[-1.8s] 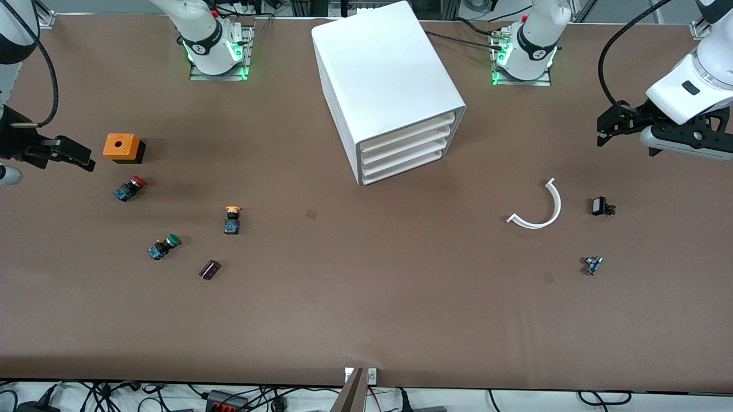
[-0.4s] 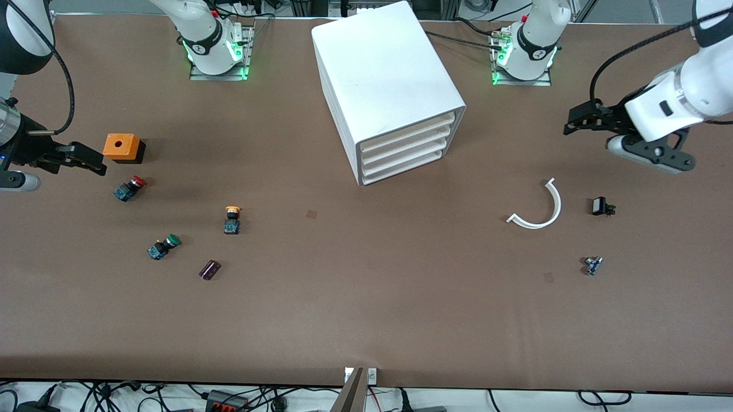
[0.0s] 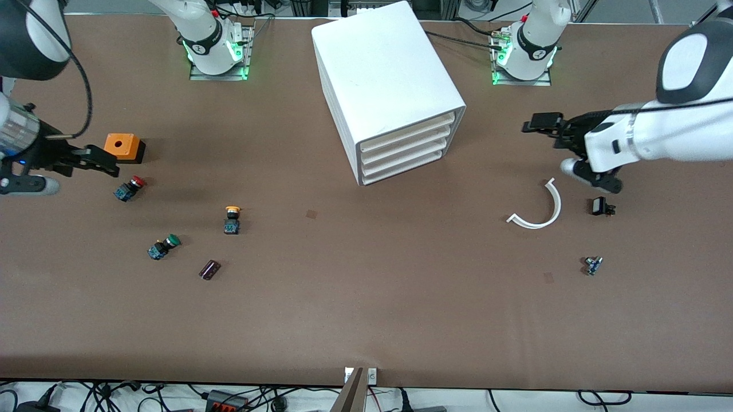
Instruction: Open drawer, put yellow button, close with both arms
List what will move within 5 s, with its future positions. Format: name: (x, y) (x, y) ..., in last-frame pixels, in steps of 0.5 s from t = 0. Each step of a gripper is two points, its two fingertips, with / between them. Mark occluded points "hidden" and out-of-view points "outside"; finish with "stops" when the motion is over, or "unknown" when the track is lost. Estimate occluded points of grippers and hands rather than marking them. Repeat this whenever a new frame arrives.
yellow push button: (233, 220) (233, 220) (233, 220) (233, 220) (233, 220) (233, 220) (234, 223) (239, 232) (263, 226) (312, 205) (360, 185)
white drawer: (399, 101) (399, 101) (399, 101) (399, 101) (400, 105) (407, 124) (414, 140) (415, 143) stops
robot's left gripper: (523, 128)/(551, 143) (464, 145)/(477, 161) (432, 135)/(436, 148) (424, 122)/(424, 131) (425, 124)/(425, 127) (438, 157)/(438, 160) (445, 169)/(445, 176) (467, 169)/(472, 186) (496, 175)/(521, 189) (540, 199)/(575, 212) (552, 219)/(590, 228)
robot's right gripper: (72, 173)/(115, 173) (123, 192)/(162, 190) (169, 212)/(203, 209) (195, 223)/(226, 219) (212, 227)/(241, 223) (215, 225)/(243, 221) (224, 223)/(238, 221) (230, 234)/(243, 232) (248, 248)/(263, 243) (303, 213)/(320, 206) (355, 186)/(372, 179)

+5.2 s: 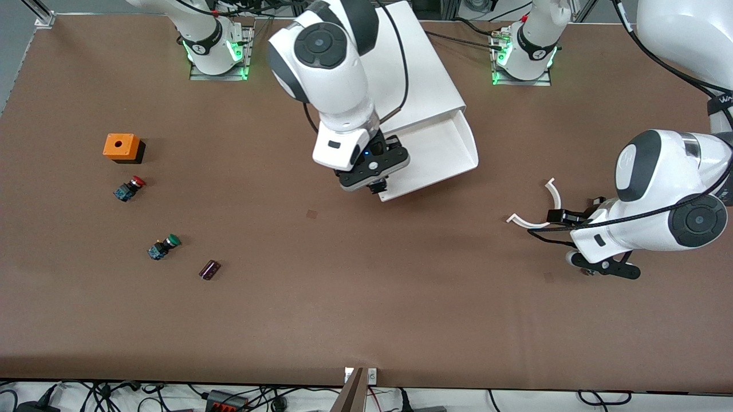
yellow push button: (376, 179) (399, 170) (406, 168) (410, 166) (415, 165) (415, 165) (415, 165) (415, 165) (415, 165) (414, 162) (410, 150)
white drawer: (416, 145) (416, 145) (416, 145) (416, 145) (416, 145) (416, 145) (416, 145) (416, 145) (416, 145) (415, 143) (411, 130)
robot's left gripper: (552, 220)/(591, 228) (553, 220)/(591, 228) (553, 220)/(591, 228) (553, 220)/(591, 228) (553, 220)/(591, 228) (553, 220)/(591, 228) (549, 220)/(587, 227) (508, 228)/(544, 225) (447, 218)/(479, 208) (415, 191)/(446, 180) (413, 179)/(444, 169)
robot's right gripper: (369, 183)/(385, 176) (390, 176)/(405, 169) (402, 168)/(416, 161) (405, 166)/(419, 159) (399, 171)/(422, 159) (366, 178)/(403, 164) (258, 225)/(299, 222) (166, 247)/(206, 250) (110, 241)/(149, 250) (48, 207)/(87, 219) (21, 185)/(65, 192)

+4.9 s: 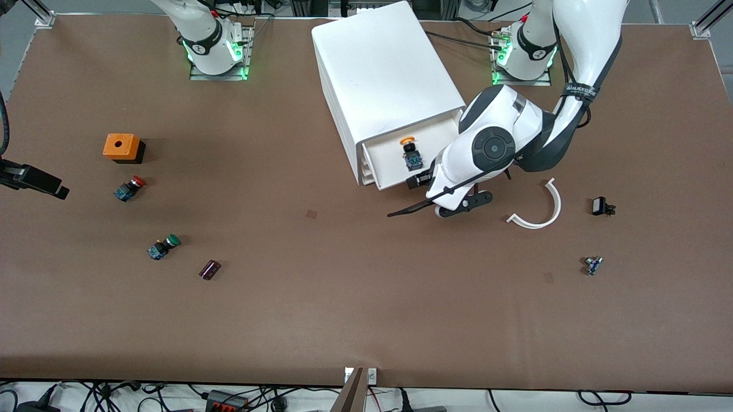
yellow push button: (411, 153) (404, 140) (396, 128) stops
white drawer: (412, 134) (405, 119) (400, 104) stops
robot's left gripper: (415, 182)/(446, 171) (406, 166)/(438, 157) (396, 149)/(427, 142) (412, 166)/(445, 159) (501, 195)/(539, 192) (609, 179)/(654, 182) (624, 163)/(671, 167) (621, 157)/(667, 161) stops
robot's right gripper: (22, 186)/(65, 195) (30, 174)/(74, 180) (38, 162)/(81, 166) (41, 163)/(84, 167) (38, 163)/(82, 167) (39, 163)/(83, 167) (42, 164)/(86, 168) (42, 165)/(86, 168) (46, 166)/(90, 169) stops

